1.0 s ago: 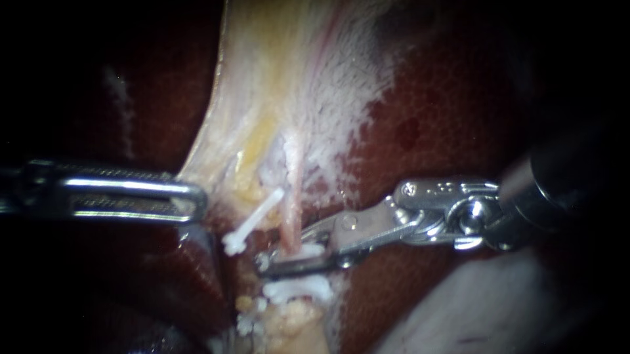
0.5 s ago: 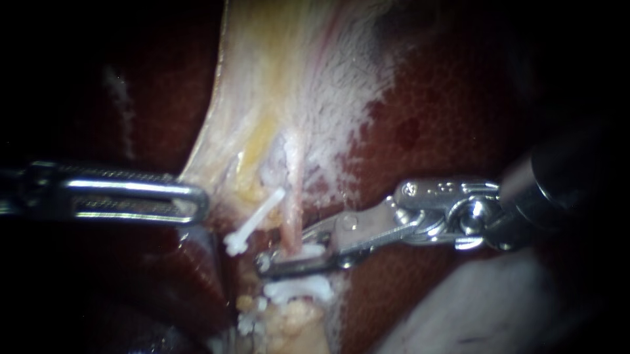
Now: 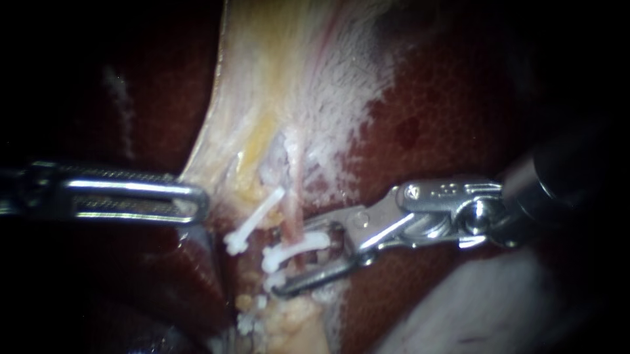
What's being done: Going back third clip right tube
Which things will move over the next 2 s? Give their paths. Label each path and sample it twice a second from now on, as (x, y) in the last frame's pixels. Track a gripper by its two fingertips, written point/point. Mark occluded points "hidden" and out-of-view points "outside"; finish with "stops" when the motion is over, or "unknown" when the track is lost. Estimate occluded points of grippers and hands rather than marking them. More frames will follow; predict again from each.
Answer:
white surgical clip: (295, 249) (296, 245) (299, 240) (302, 235) (308, 235)
white surgical clip: (253, 222) (253, 219) (260, 212) (268, 206) (295, 205)
yellowish gallbladder: (260, 108) (260, 108) (262, 106) (264, 103) (276, 101)
left gripper: (209, 207)/(205, 200) (206, 207)/(202, 199) (214, 200)/(210, 192) (222, 193)/(218, 185) (250, 198)/(246, 191)
right gripper: (273, 292)/(285, 228) (305, 255)/(306, 186) (339, 255)/(336, 183) (372, 256)/(366, 180) (375, 256)/(369, 181)

